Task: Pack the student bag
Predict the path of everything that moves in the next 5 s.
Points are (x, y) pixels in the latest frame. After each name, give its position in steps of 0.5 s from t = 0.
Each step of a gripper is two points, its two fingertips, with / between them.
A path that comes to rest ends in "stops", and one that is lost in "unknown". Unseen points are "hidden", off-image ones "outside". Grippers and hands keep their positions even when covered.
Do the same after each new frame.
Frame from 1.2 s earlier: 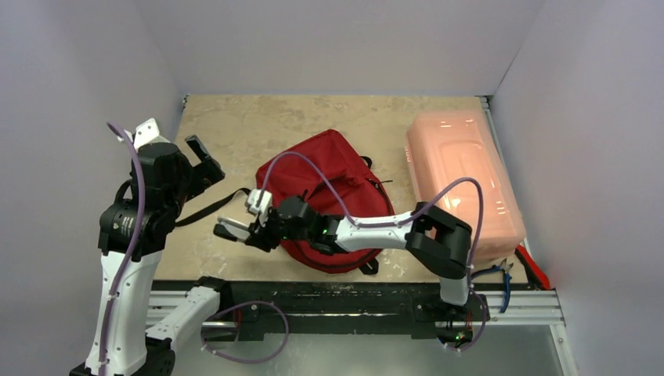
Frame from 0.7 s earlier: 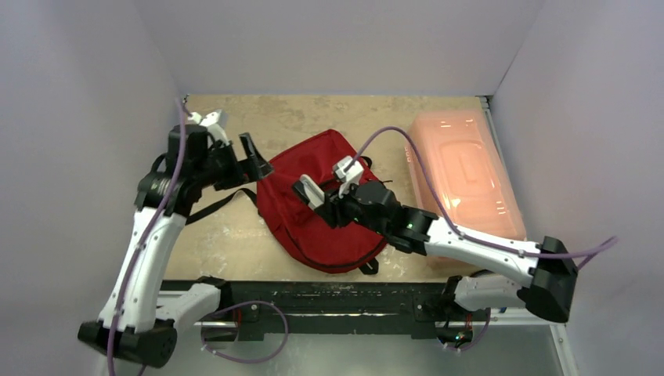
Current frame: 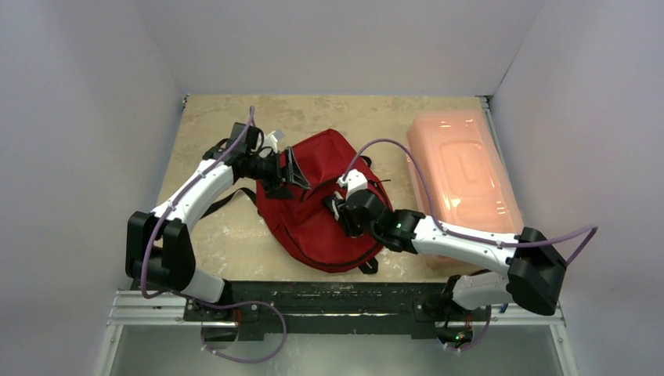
white and black stapler: (335, 206) (326, 189) (323, 188) (319, 185) (312, 181) (310, 180) hidden hidden hidden hidden hidden
robot's left gripper: (295, 196)/(310, 187) (296, 199)/(306, 194) (293, 196)/(303, 191) (284, 190)/(293, 185) (289, 199)/(297, 194) (288, 199)/(295, 195) (287, 198)/(295, 194) (286, 197)/(294, 193) (281, 193)/(291, 188) (309, 158)/(317, 152) (300, 173)/(313, 166)
robot's right gripper: (341, 219)/(351, 214) (328, 198)/(339, 194) (320, 176)/(329, 178) (318, 165)/(324, 172) (308, 158)/(312, 166) (306, 163)/(320, 175) (296, 167)/(297, 167) (307, 178)/(307, 179) (320, 170)/(333, 168) (345, 194)/(350, 193) (339, 191)/(351, 188)

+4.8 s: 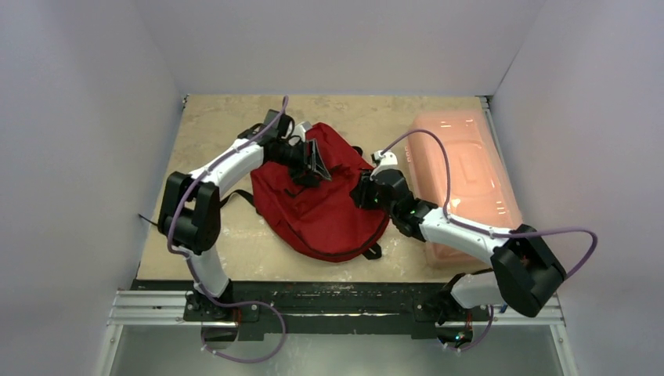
robot's left gripper: (320, 184)/(330, 178) (252, 176)/(271, 169) (222, 197)/(246, 186) (223, 197)/(246, 186) (258, 204)/(273, 194) (288, 212)/(296, 196) (294, 214)/(303, 202) (293, 211)/(294, 210) (290, 216)/(291, 215) (277, 224)/(293, 211) (251, 168)/(271, 166)
robot's right gripper: (350, 193)/(358, 192) (296, 195)/(308, 185) (279, 192)/(290, 181) (287, 192)/(293, 185) (293, 183)/(293, 183) (290, 183)/(290, 183) (289, 184)/(289, 184) (311, 176)/(311, 176) (352, 148)/(352, 148) (366, 144)/(383, 143) (394, 146)/(425, 138)

